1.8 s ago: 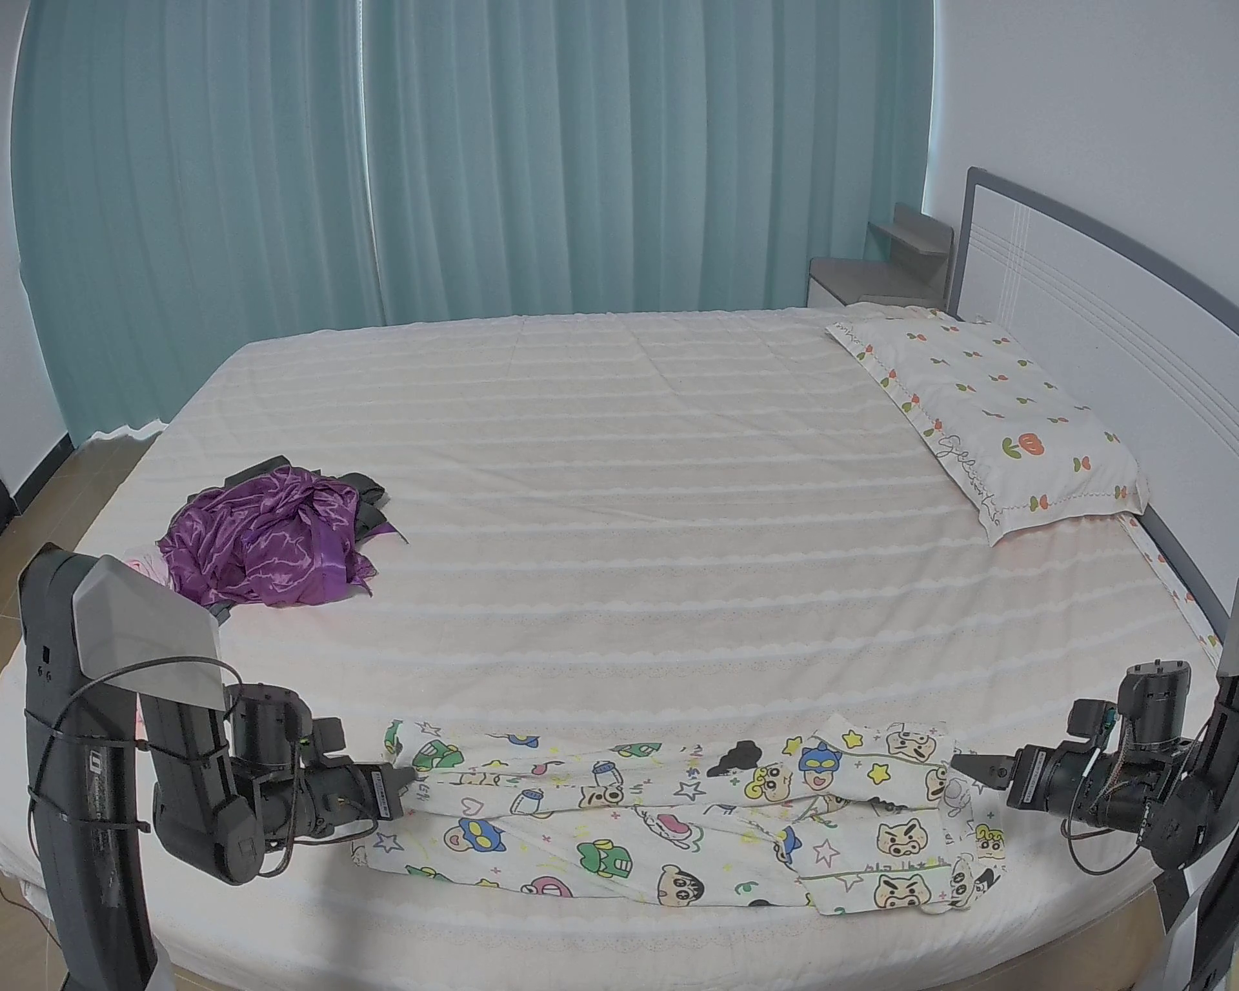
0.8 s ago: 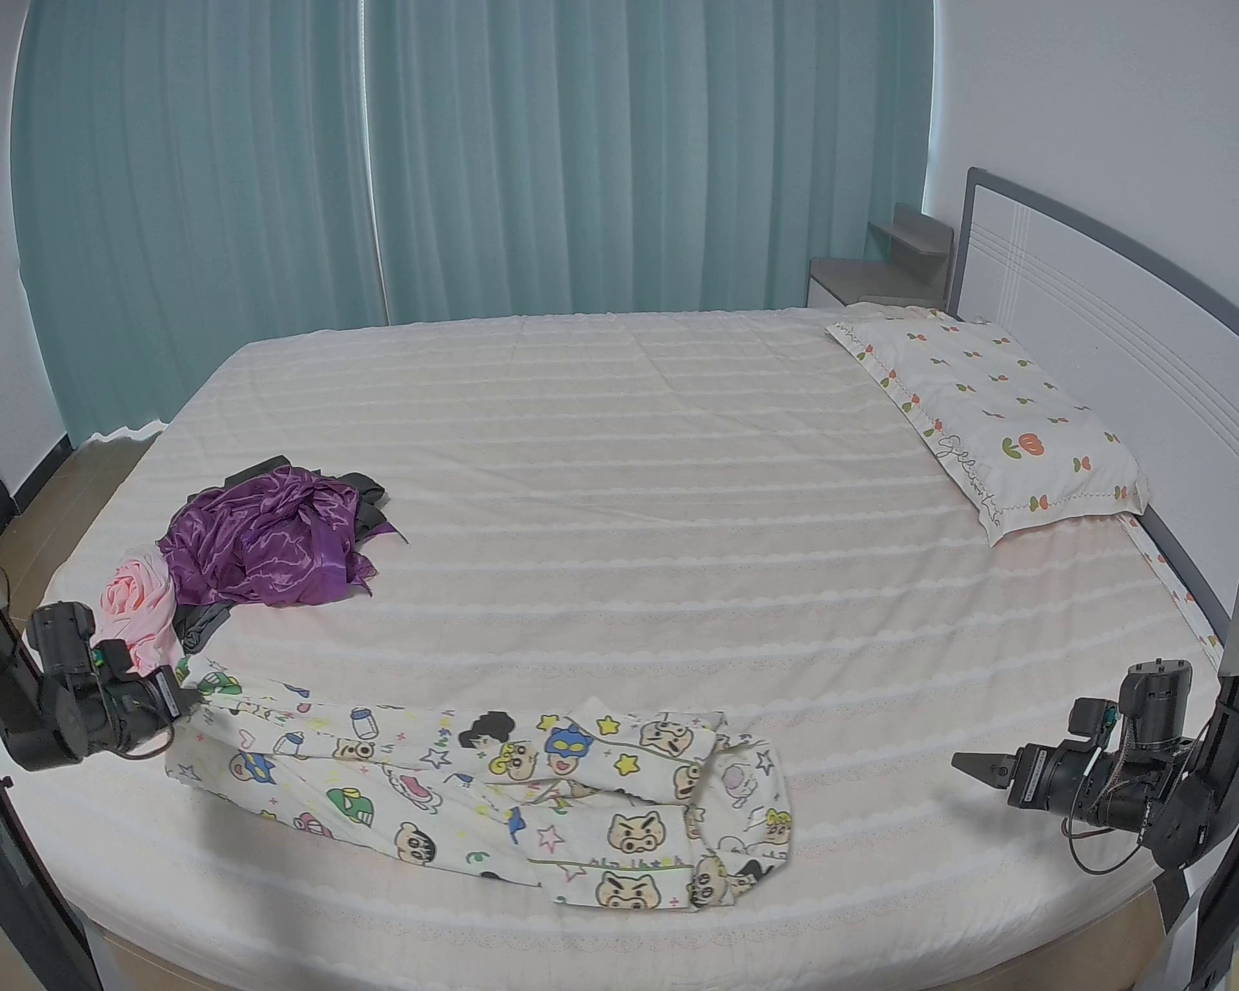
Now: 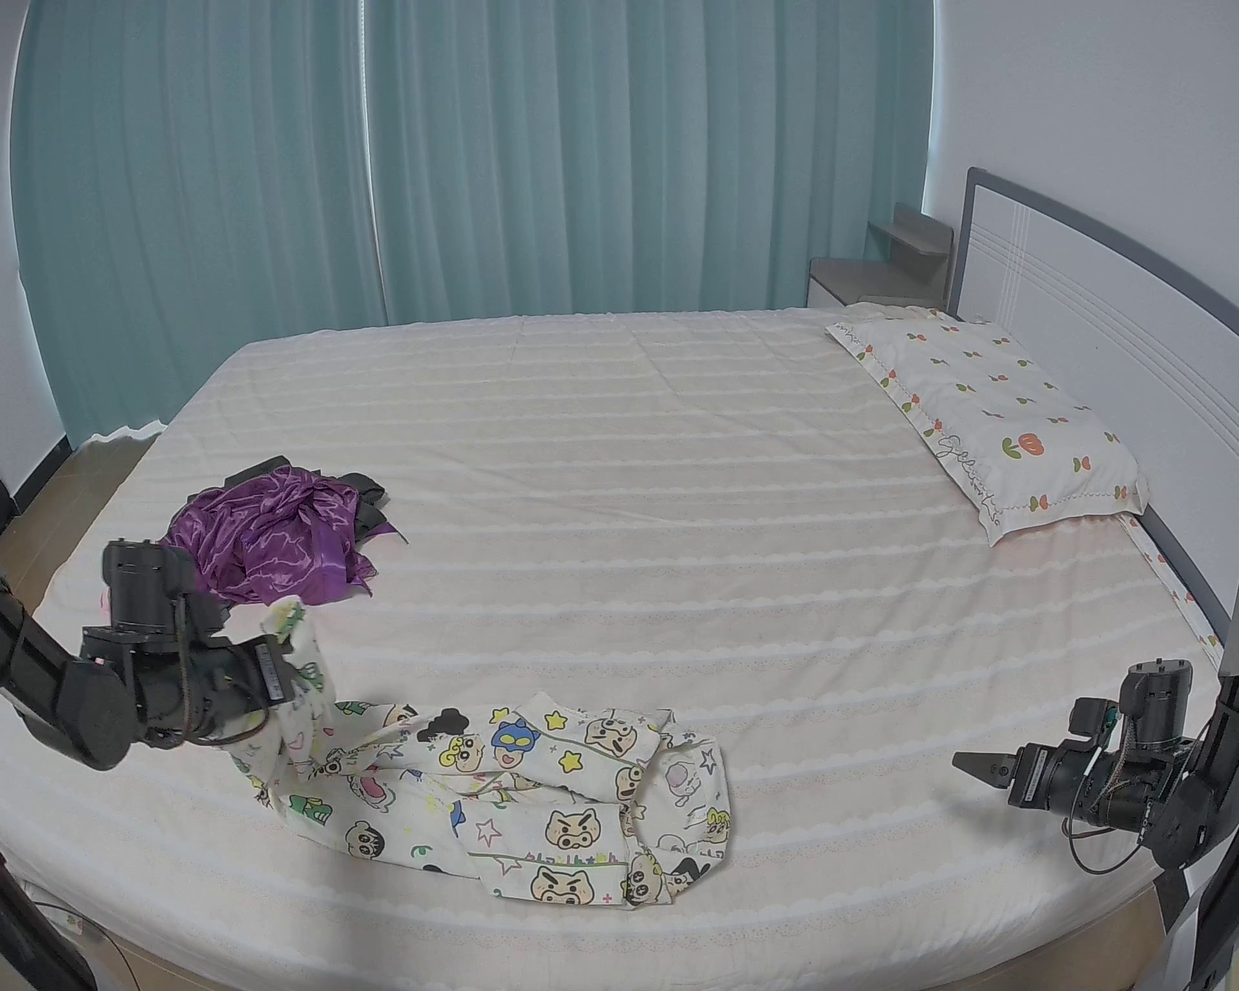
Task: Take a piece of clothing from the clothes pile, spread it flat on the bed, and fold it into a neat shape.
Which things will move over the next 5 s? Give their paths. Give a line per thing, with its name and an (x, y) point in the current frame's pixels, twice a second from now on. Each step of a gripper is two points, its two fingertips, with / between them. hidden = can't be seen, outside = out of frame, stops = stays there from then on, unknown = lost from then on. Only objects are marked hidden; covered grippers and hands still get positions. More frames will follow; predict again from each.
white cartoon-print shirt: (492, 786) (542, 795) (579, 799) (577, 803) (573, 790) (571, 774) (625, 774) (707, 774) (711, 778) stops
robot's left gripper: (305, 677)/(310, 676) (532, 693)/(539, 692) (632, 708)/(648, 705) (575, 737)/(688, 715) (480, 799)/(583, 768) (421, 770)/(492, 725) (404, 767)/(469, 718) (408, 772)/(474, 723) stops
robot's right gripper: (958, 757)/(1015, 766) (958, 757)/(1015, 766) (956, 759)/(1013, 768) (956, 759)/(1013, 769) (943, 759)/(1003, 764) (831, 772)/(904, 763) (768, 785)/(843, 773) (759, 814)/(835, 801) (765, 833)/(841, 821) (823, 836)/(827, 835) (856, 841)/(859, 840)

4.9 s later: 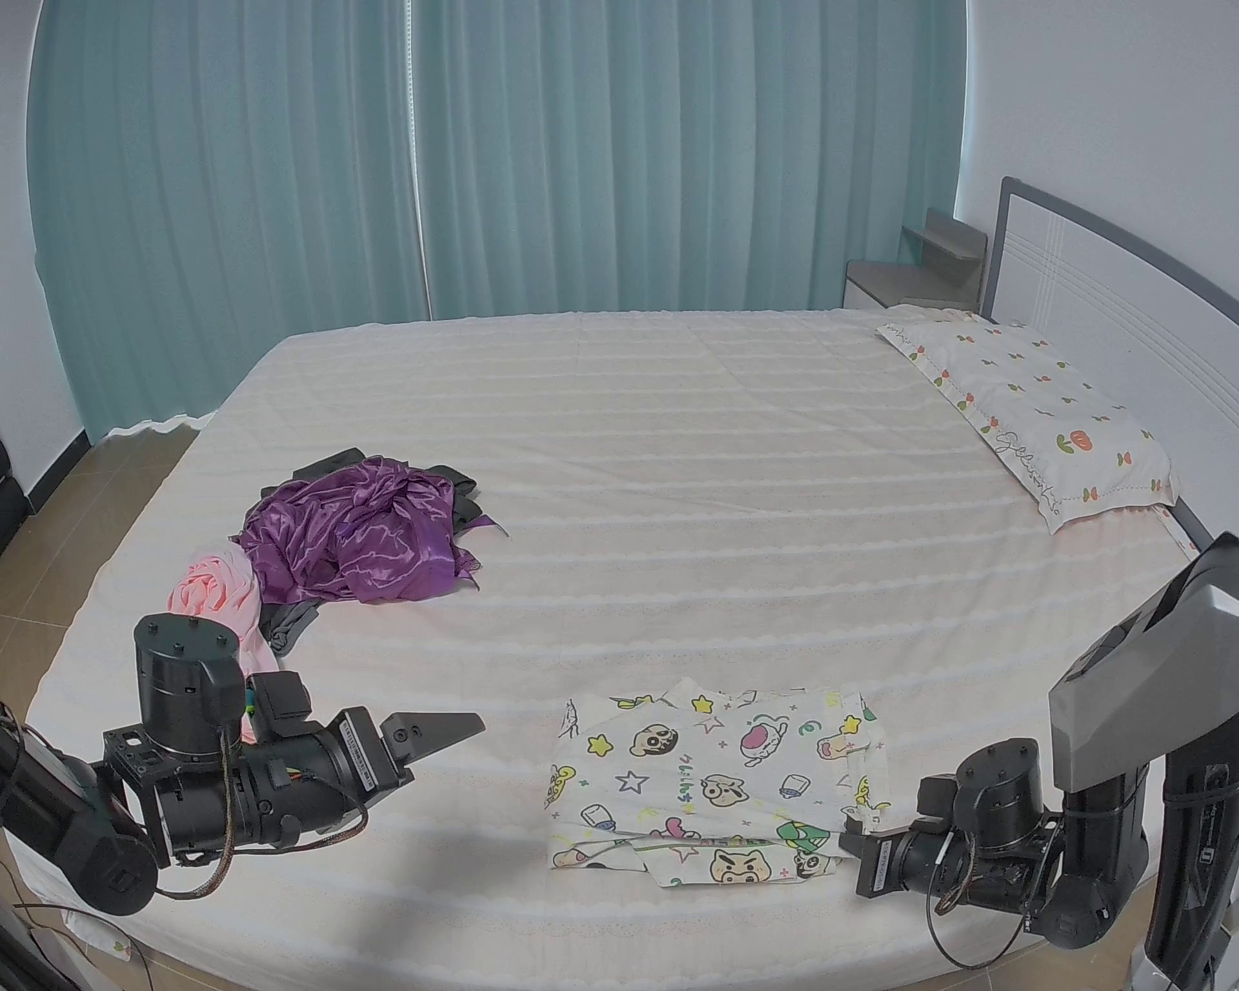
robot's left gripper: (409, 773)/(476, 725) (410, 774)/(477, 725) (410, 775)/(477, 726) (416, 785)/(483, 736) (426, 793)/(494, 747) stops
robot's right gripper: (849, 839)/(853, 838) (865, 841)/(870, 839) (853, 810)/(929, 794) (822, 702)/(895, 705) (790, 695)/(859, 704) (782, 711)/(839, 719) (846, 682)/(848, 683) (861, 672)/(864, 673) (844, 677)/(908, 700) (837, 790)/(908, 799) (850, 836)/(863, 836)

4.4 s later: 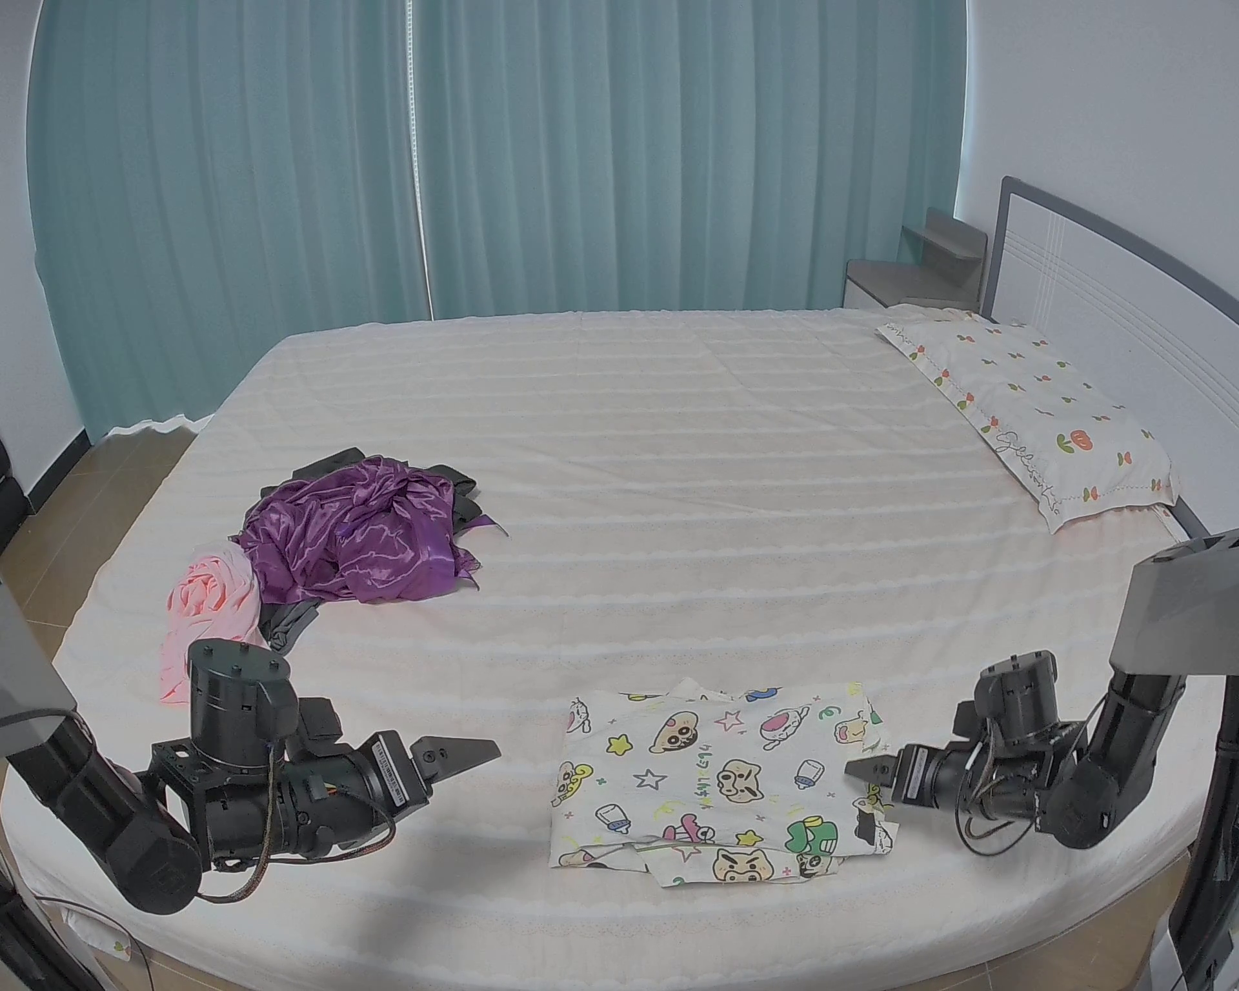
robot's left gripper: (424, 798)/(493, 751) (424, 797)/(493, 750) (425, 799)/(493, 752) (427, 802)/(496, 756) (475, 786)/(549, 744) (567, 761)/(651, 742) (619, 774)/(648, 769) (612, 759)/(619, 757) (603, 756)/(610, 754) (590, 760)/(598, 759) (580, 761)/(587, 760)
robot's right gripper: (847, 776)/(916, 788) (835, 831)/(871, 831) (885, 849)/(889, 849) (885, 864)/(899, 862) (870, 812)/(939, 813) (813, 786)/(881, 789) (820, 785)/(827, 786) (818, 780)/(823, 780) (817, 776)/(822, 776) (809, 775)/(813, 775) (806, 776)/(810, 776)

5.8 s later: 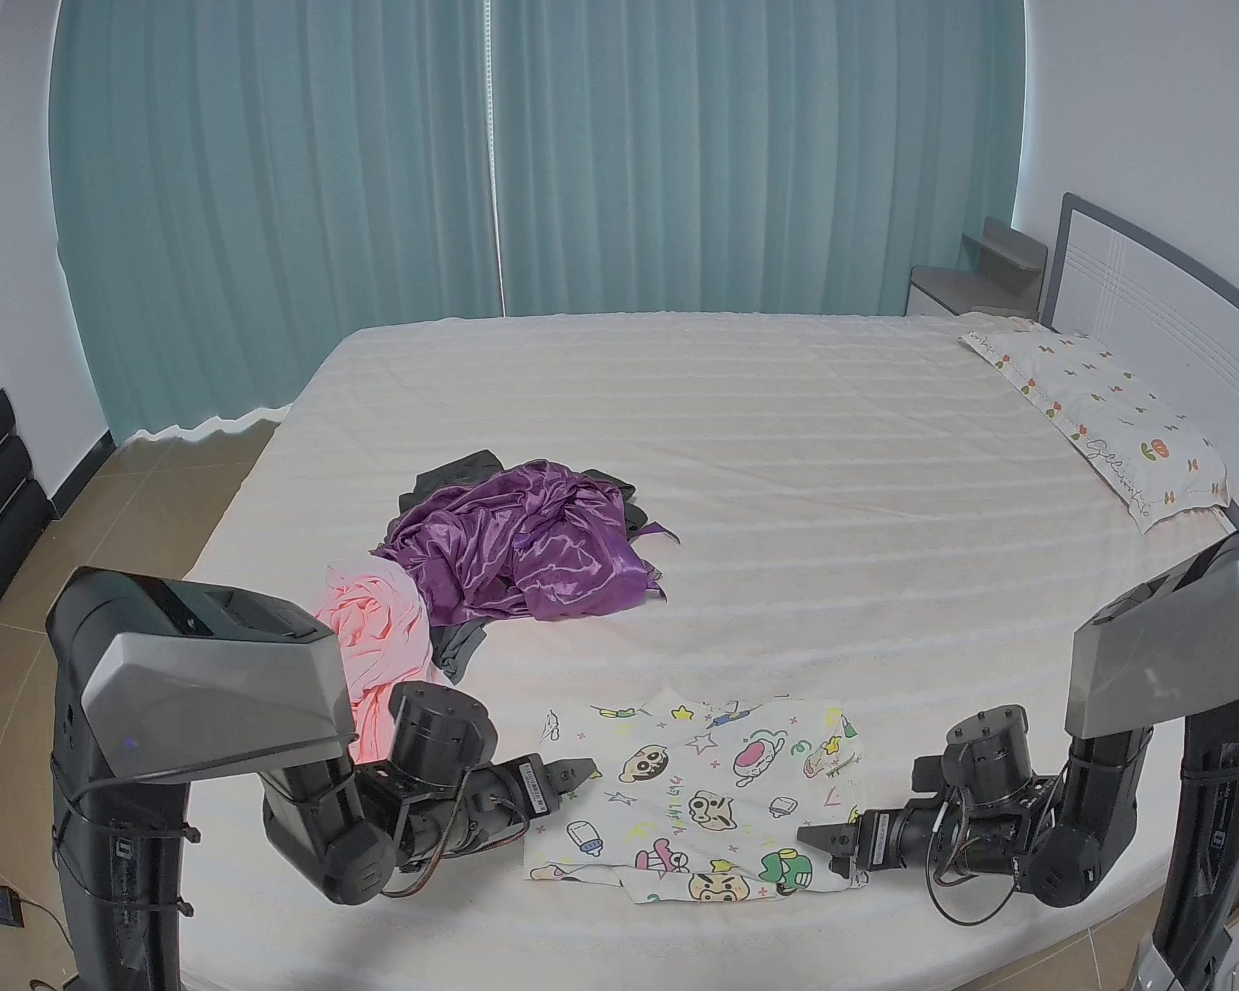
robot's left gripper: (505, 795)/(584, 767) (466, 796)/(530, 753) (460, 797)/(524, 753) (462, 799)/(526, 755) (463, 800)/(526, 756) (463, 803)/(526, 759) (463, 803)/(526, 760) (445, 779)/(507, 734) (318, 695)/(391, 660) (155, 700)/(238, 699) (4, 761)/(80, 782)
robot's right gripper: (803, 835)/(877, 832) (831, 865)/(835, 865) (857, 882)/(861, 882) (834, 815)/(903, 815) (802, 718)/(870, 735) (819, 697)/(822, 699) (832, 674)/(835, 675) (820, 635)/(885, 664) (935, 570)/(1004, 602) (1108, 625)/(1169, 636) (1190, 781)/outside

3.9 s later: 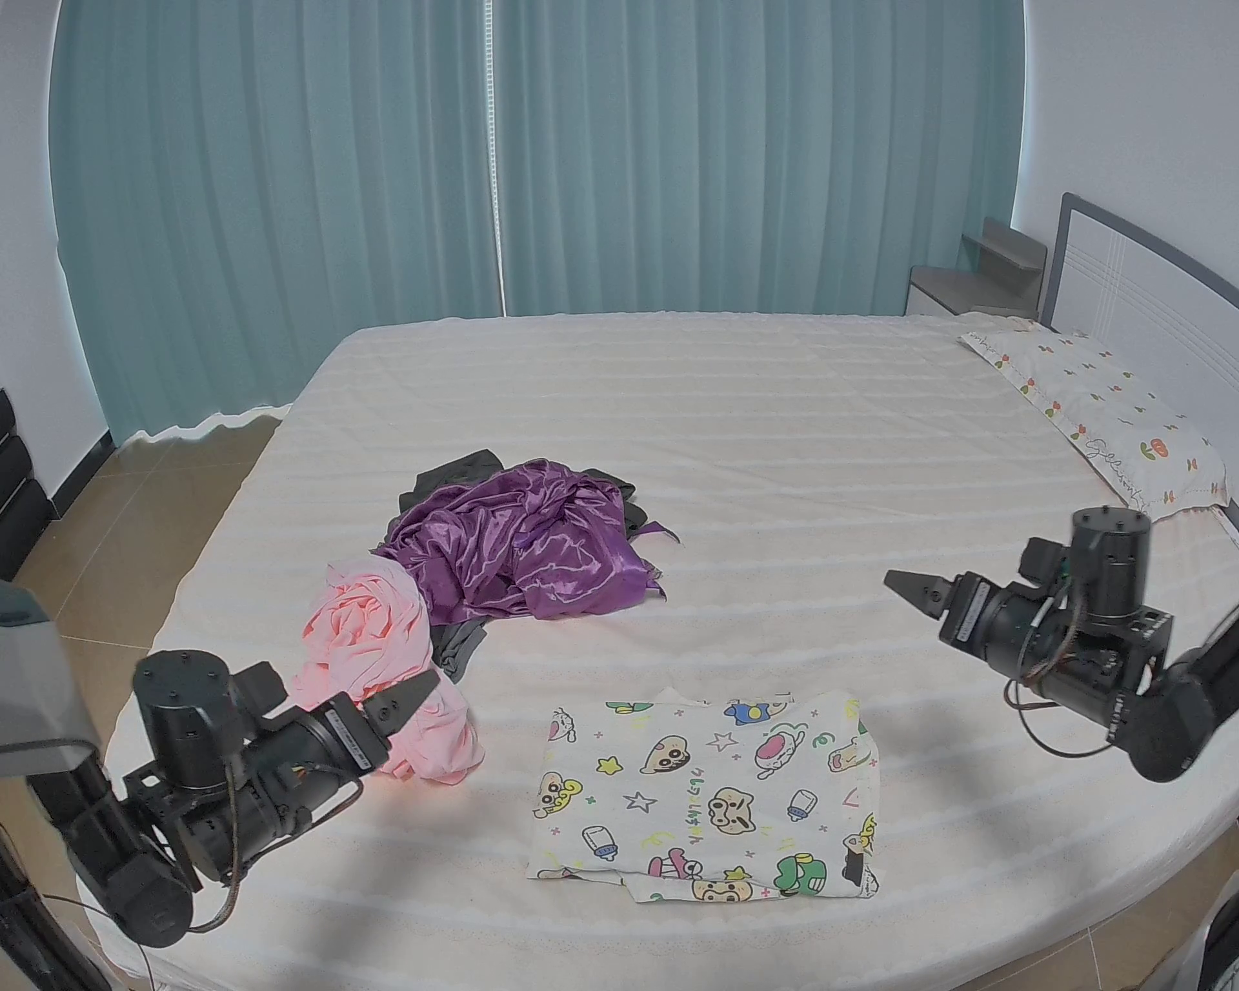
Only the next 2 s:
robot's left gripper: (349, 709)/(419, 671) (184, 688)/(267, 679) (26, 749)/(103, 767) outside/(73, 818) (54, 816)/(147, 874)
robot's right gripper: (903, 574)/(971, 608) (1080, 609)/(1141, 626) (1187, 742)/outside (1177, 832)/outside (1175, 826)/outside

